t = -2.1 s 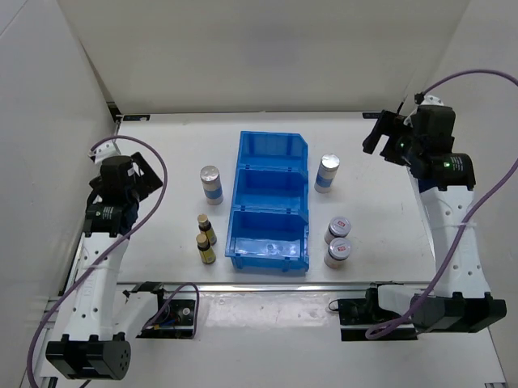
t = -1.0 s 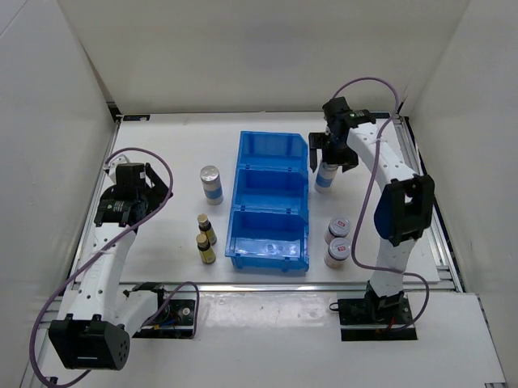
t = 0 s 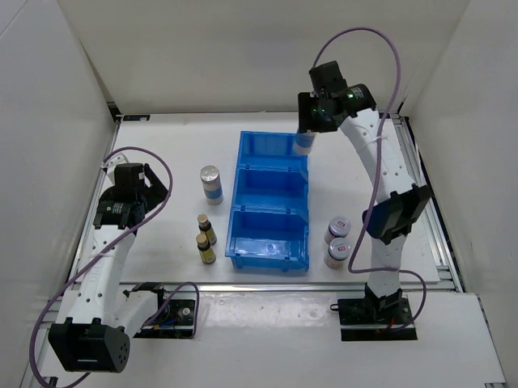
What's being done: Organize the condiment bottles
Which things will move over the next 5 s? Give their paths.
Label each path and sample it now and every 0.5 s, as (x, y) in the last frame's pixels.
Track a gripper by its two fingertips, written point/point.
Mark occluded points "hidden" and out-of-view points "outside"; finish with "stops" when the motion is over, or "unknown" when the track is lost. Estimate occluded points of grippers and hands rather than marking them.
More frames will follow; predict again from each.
silver-capped shaker with blue label: (305, 136) (269, 145) (259, 149) stops
robot's left gripper: (136, 208)/(161, 192) (144, 207)/(169, 193) (145, 205)/(171, 193) (147, 206)/(172, 194) (147, 204)/(172, 193) (146, 206)/(172, 195) (148, 206)/(173, 194) (150, 208)/(175, 196) (150, 209)/(175, 197) stops
robot's right gripper: (302, 131)/(319, 130) (289, 157)/(290, 157) (281, 155)/(303, 153) (251, 130)/(274, 127) (240, 145)/(261, 141) (245, 139)/(259, 137) (272, 134)/(272, 134) (252, 128)/(268, 126) (242, 136)/(262, 134) (240, 140)/(257, 139) (243, 139)/(257, 137)

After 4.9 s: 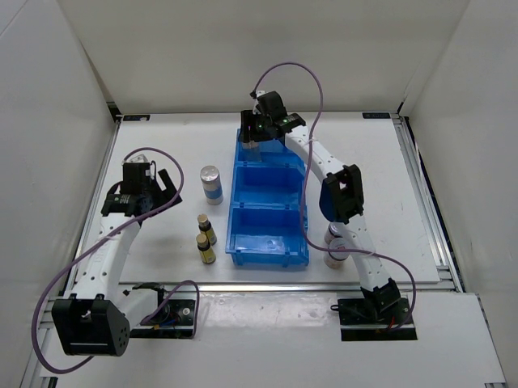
silver-capped shaker with blue label: (252, 148) (271, 144) (284, 154) (288, 159) (290, 163) (288, 161) stops
silver-capped shaker with blue label: (211, 185) (211, 185) (211, 185) (211, 185) (211, 185) (211, 185) (211, 185) (211, 185) (211, 185) (214, 185) (210, 145)
robot's left gripper: (153, 211)/(177, 199) (154, 212)/(178, 200) (155, 211)/(180, 199) (155, 209)/(179, 197) (159, 211)/(181, 196) (158, 192)/(181, 178) (163, 181)/(186, 170) (189, 159)/(212, 155) (200, 166)/(224, 167) (200, 181)/(224, 184) (197, 160)/(215, 162)
robot's right gripper: (241, 139)/(255, 137) (259, 134)/(275, 132) (276, 146)/(292, 144) (283, 151)/(300, 149) (283, 157)/(300, 154) (281, 150)/(302, 148) (283, 146)/(310, 144) (292, 142)/(321, 142) (298, 158)/(327, 159) (300, 158)/(328, 160) (300, 161)/(328, 163)

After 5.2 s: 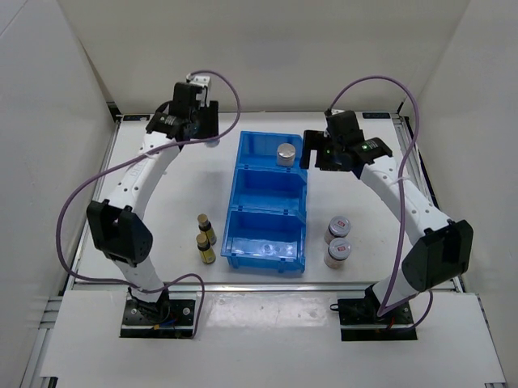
silver-capped shaker with blue label: (209, 128) (233, 122) (257, 139) (255, 151) stops
short jar with white lid: (338, 230) (338, 230) (338, 230) (338, 230) (338, 230) (337, 230) (336, 230) (327, 211) (300, 198) (285, 197) (284, 198)
robot's left gripper: (197, 130)/(216, 131) (227, 119)/(246, 121) (244, 139)/(261, 141) (242, 149)/(265, 153) (228, 109)/(256, 110) (181, 166)/(210, 169) (170, 183)/(200, 185) (169, 187)/(199, 188) (146, 210)/(179, 211) (147, 219)/(179, 218) (145, 226)/(177, 222)
robot's right gripper: (302, 163)/(330, 165) (311, 168)/(340, 171) (321, 179)/(351, 182) (327, 190)/(357, 193) (324, 206)/(353, 208) (321, 224)/(350, 223) (328, 233)/(348, 232) (319, 195)/(340, 193) (290, 194)/(309, 189) (275, 198)/(293, 193) (274, 180)/(301, 172)

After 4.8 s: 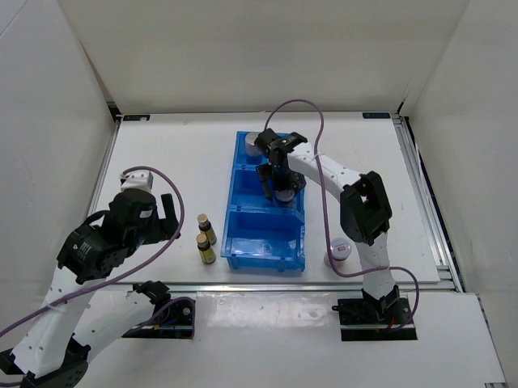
short jar with white lid: (338, 253) (338, 253) (338, 253) (338, 253) (336, 255) (338, 252) (313, 199) (275, 191) (261, 199) stops
robot's left gripper: (145, 226)/(177, 222) (150, 227)/(182, 224) (154, 231)/(186, 230) (153, 232)/(185, 230) (152, 232)/(184, 231) (152, 232)/(184, 231) (152, 232)/(184, 231) (153, 232)/(184, 231) (154, 233)/(186, 232) (162, 225)/(194, 226) (187, 217)/(215, 218)
robot's right gripper: (273, 199)/(296, 192) (306, 190)/(338, 186) (325, 251)/(357, 251) (321, 259)/(352, 259) (326, 253)/(348, 255) (326, 256)/(348, 260) (313, 196)/(336, 199) (256, 190)/(274, 185) (253, 202)/(271, 197) (241, 183)/(268, 177) (263, 170)/(293, 165)

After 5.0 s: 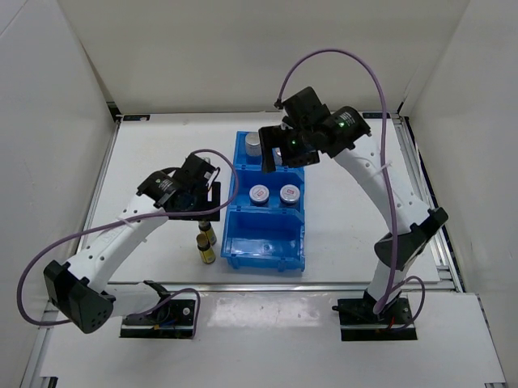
small brown bottle with yellow label: (206, 230) (206, 230) (208, 230) (208, 229) (217, 193) (274, 189) (280, 203) (286, 205) (295, 213) (286, 230) (282, 233)
robot's left gripper: (187, 217)/(215, 218) (196, 217)/(220, 217) (198, 217)/(218, 217) (201, 219)/(211, 218) (200, 166)/(211, 165) (270, 172)/(281, 176) (274, 194)/(285, 198) (280, 197)/(290, 200) (286, 209)/(296, 213) (283, 221)/(293, 225) (276, 223)/(286, 228)
robot's right gripper: (263, 171)/(293, 165) (281, 175)/(311, 171) (290, 176)/(320, 172) (297, 180)/(327, 176) (314, 187)/(346, 183) (324, 188)/(357, 184) (331, 191)/(365, 187) (340, 194)/(374, 190) stops

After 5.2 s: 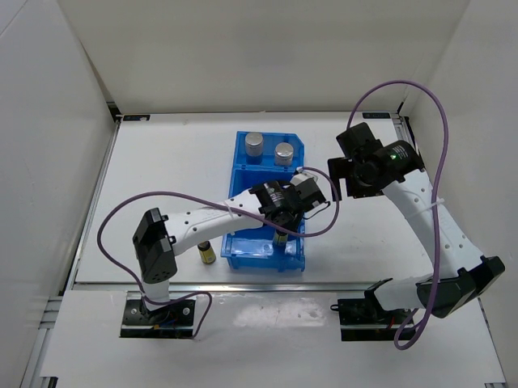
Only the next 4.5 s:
small brown bottle with yellow label: (206, 249) (206, 249) (206, 249) (206, 249) (206, 249) (204, 241) (221, 232) (243, 224) (248, 226) (249, 226)
robot's left gripper: (280, 222)/(289, 226) (273, 213)/(299, 226) (219, 196)/(250, 201) (184, 238)/(213, 234) (191, 240)/(209, 236) (196, 238)/(206, 237) (209, 181)/(220, 180) (237, 215)/(248, 217) (242, 216)/(252, 217) (236, 213)/(260, 216)
robot's right gripper: (341, 197)/(375, 193) (340, 197)/(374, 193) (344, 197)/(379, 193) (342, 200)/(377, 195) (340, 201)/(374, 196) (338, 201)/(372, 197) (331, 199)/(364, 194) (330, 198)/(363, 194) (329, 199)/(361, 194) (318, 200)/(350, 195)

